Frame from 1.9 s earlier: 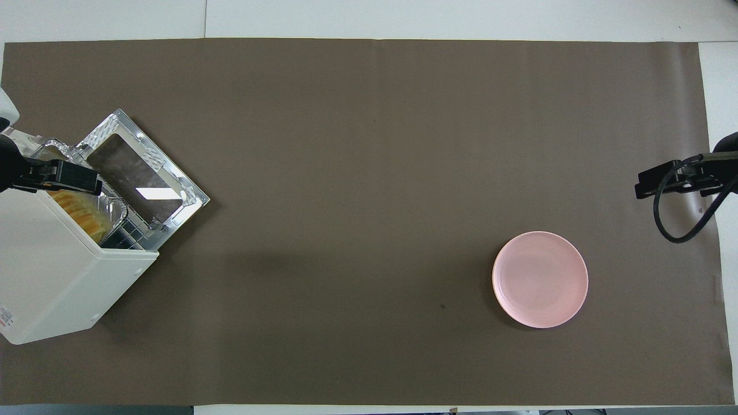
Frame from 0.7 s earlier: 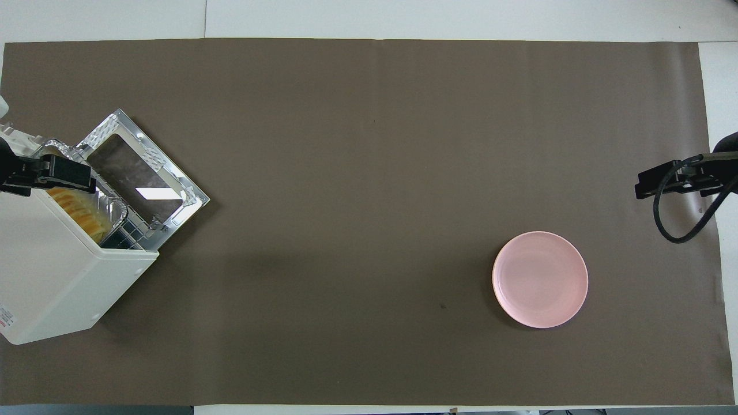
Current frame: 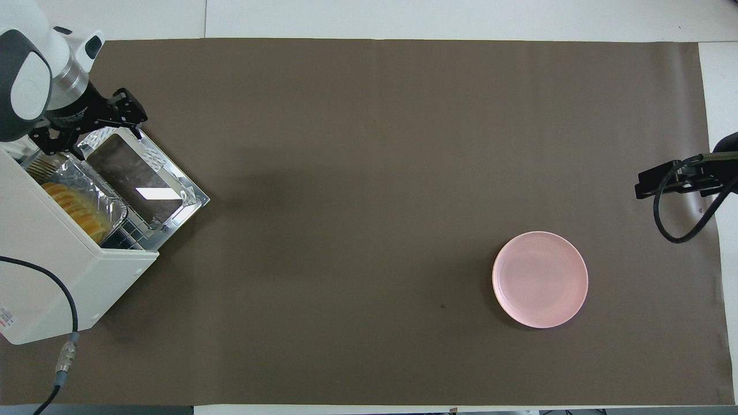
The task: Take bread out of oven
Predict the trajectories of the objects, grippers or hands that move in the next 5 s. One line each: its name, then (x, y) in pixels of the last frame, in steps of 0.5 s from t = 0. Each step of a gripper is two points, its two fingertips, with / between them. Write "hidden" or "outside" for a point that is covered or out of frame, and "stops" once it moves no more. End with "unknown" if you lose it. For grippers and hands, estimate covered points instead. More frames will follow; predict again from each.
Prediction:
foil tray: (75, 205) (75, 205) (75, 205) (75, 205) (76, 204) (84, 198) (109, 182) (186, 161) (280, 160) (353, 167) (397, 202)
golden ridged bread: (73, 211) (73, 211) (73, 211) (73, 211) (74, 210) (80, 202) (105, 186) (183, 164) (276, 162) (348, 167) (390, 202)
robot's left gripper: (133, 134)/(80, 156) (130, 149)/(85, 175) (129, 160)/(87, 188) (129, 163)/(90, 191) (134, 160)/(96, 188) (124, 172)/(109, 183) (118, 157)/(118, 157) (231, 136)/(230, 136) (338, 164)/(337, 165) (386, 173)/(385, 173) (423, 217)/(423, 217)

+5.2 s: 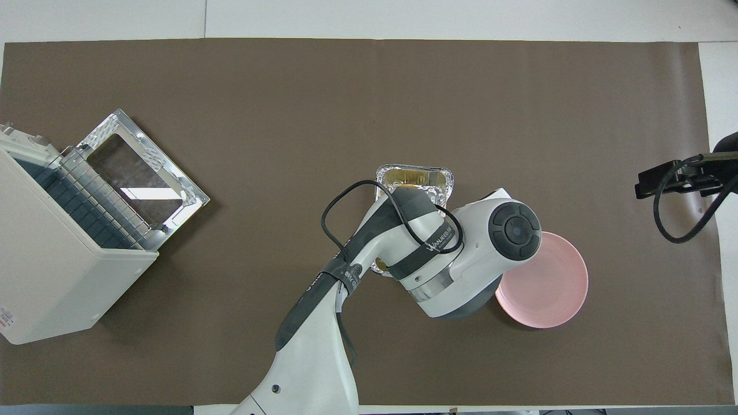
foil tray: (412, 222) (422, 229) (426, 231) (427, 232) (427, 232) (427, 232) (427, 232) (427, 232) (428, 232) (465, 204) (519, 184)
golden ridged bread: (405, 222) (415, 229) (417, 230) (416, 231) (416, 231) (416, 231) (416, 231) (416, 231) (418, 231) (454, 205) (505, 185)
robot's left gripper: (436, 234)/(435, 233) (451, 243)/(450, 242) (464, 235)/(437, 233) (417, 159)/(371, 169) (247, 105)/(193, 114) (133, 151)/(73, 159) (88, 181)/(25, 182) (97, 189)/(36, 190) (109, 187)/(50, 187) (104, 185)/(44, 186) (101, 184)/(42, 185)
robot's right gripper: (702, 188)/(641, 190) (702, 188)/(641, 190) (702, 188)/(641, 190) (702, 188)/(641, 190) (691, 185)/(631, 188) (567, 217)/(516, 217) (500, 236)/(457, 233) (477, 244)/(438, 241) (460, 246)/(449, 244) (476, 224)/(475, 224) (565, 192)/(565, 192)

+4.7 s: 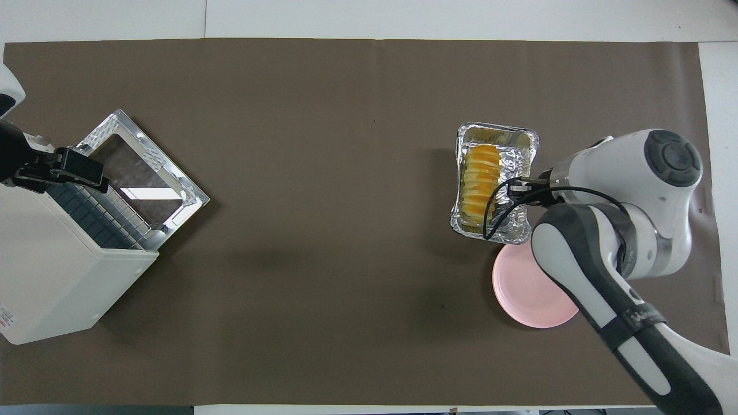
foil tray: (494, 183) (537, 184) (553, 183) (546, 181) stops
golden ridged bread: (480, 184) (522, 186) (538, 185) (531, 183) (528, 184) (528, 186) (528, 186) (527, 186) (536, 178) (559, 216) (567, 265)
robot's right gripper: (513, 203)/(513, 202) (581, 196)/(580, 196) (575, 195)/(574, 195) (567, 192)/(566, 192) (572, 191)/(558, 191) (568, 179)/(536, 180) (549, 183)/(518, 183) (533, 186)/(528, 186) (538, 180)/(536, 180) (577, 197)/(575, 197) (576, 272)/(574, 272)

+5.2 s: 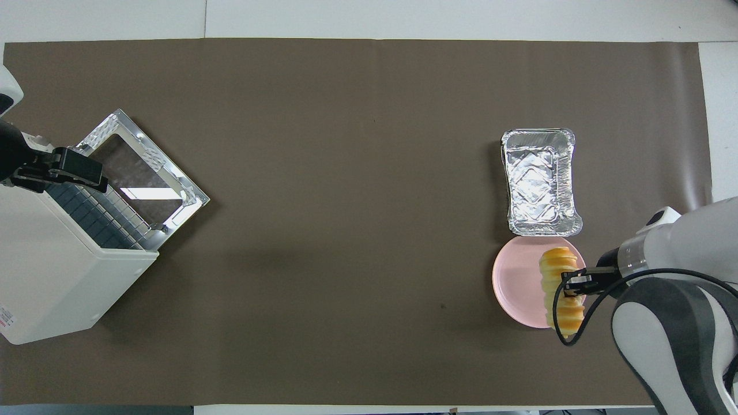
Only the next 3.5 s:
golden ridged bread: (563, 292) (551, 293) (538, 287) stops
robot's right gripper: (568, 292)/(566, 292) (552, 292)/(550, 292) (541, 287)/(539, 287) (544, 285)/(535, 286) (572, 267)/(530, 268) (657, 229)/(602, 229) (705, 198)/(645, 198) (713, 192)/(652, 192)

